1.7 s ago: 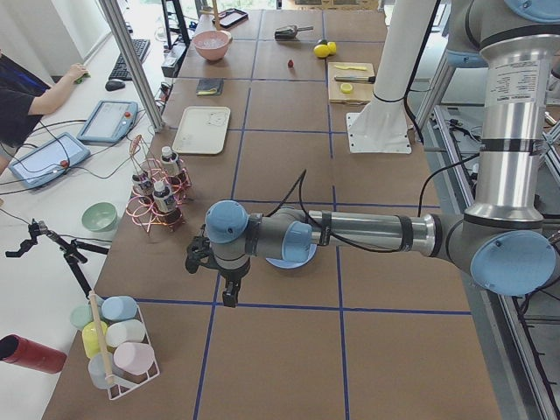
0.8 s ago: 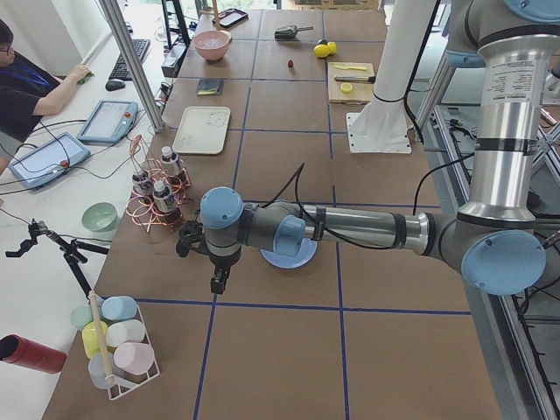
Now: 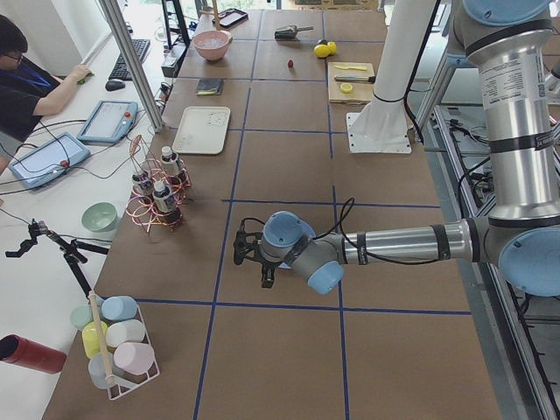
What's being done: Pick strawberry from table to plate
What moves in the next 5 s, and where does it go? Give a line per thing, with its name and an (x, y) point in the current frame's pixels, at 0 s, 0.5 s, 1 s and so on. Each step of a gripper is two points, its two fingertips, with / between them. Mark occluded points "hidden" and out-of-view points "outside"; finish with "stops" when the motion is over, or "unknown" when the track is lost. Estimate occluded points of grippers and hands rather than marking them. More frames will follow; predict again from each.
blue plate: (289, 244) (289, 244) (289, 244) (289, 244) (288, 243) (284, 242) (280, 228) (276, 200) (271, 172) (274, 152) (279, 132)
robot's left gripper: (264, 280)/(266, 252) (275, 278)/(275, 252) (280, 275)/(280, 251) (283, 273)/(282, 254) (283, 272)/(283, 260) (284, 272)/(284, 263) (287, 264)/(287, 262) (290, 238)/(290, 236) (271, 202)/(271, 201) (260, 165)/(260, 164) (277, 141)/(277, 140)

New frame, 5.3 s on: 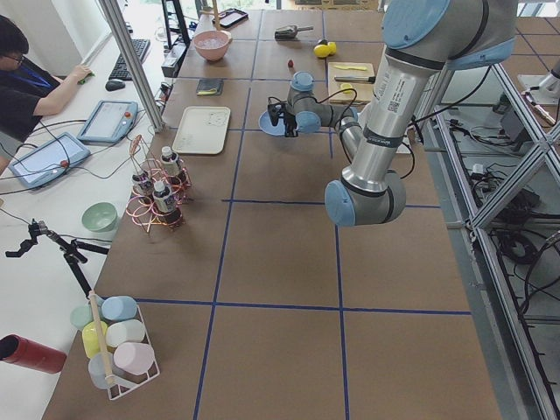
robot's left gripper: (287, 137)/(286, 136) (292, 140)/(292, 138) (291, 144)/(287, 130) (275, 140)/(271, 122) (262, 140)/(259, 123) stops
robot's right gripper: (266, 3)/outside (266, 5)/(268, 1) (268, 13)/(269, 9) (272, 35)/(274, 29) (283, 53)/(284, 46) (288, 63)/(289, 54) (290, 65)/(290, 57) (288, 67)/(288, 60) stops

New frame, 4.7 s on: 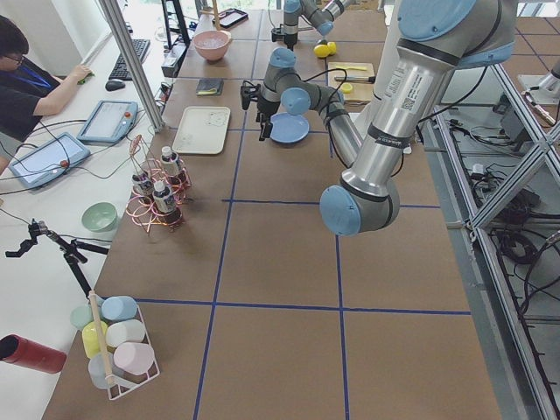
red strawberry: hidden hidden hidden (278, 75) (281, 92) (283, 110) (285, 121) (285, 124) stops
robot's left gripper: (261, 141)/(258, 123) (261, 139)/(258, 121) (253, 145)/(252, 128) (236, 167)/(241, 150) (222, 195)/(231, 178) (216, 214)/(227, 197) (214, 218)/(225, 200) stops
robot's right gripper: (289, 66)/(289, 61) (288, 64)/(288, 61) (282, 61)/(282, 58) (277, 77)/(277, 73) (281, 104)/(280, 100) (282, 119)/(282, 114) (283, 123)/(283, 118) (281, 131)/(281, 126) (283, 130)/(282, 125) (284, 130)/(283, 123) (283, 126)/(282, 112)

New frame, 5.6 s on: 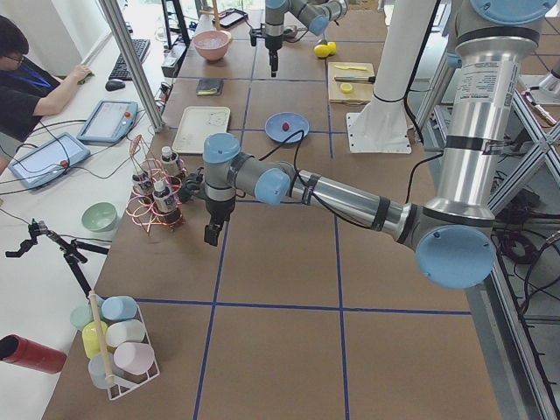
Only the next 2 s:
robot's left gripper: (214, 243)/(226, 221) (227, 284)/(236, 256) (242, 300)/(248, 270) stops
robot's right gripper: (273, 78)/(271, 67) (261, 35)/(258, 27) (260, 14)/(258, 8) (268, 6)/outside (272, 6)/outside

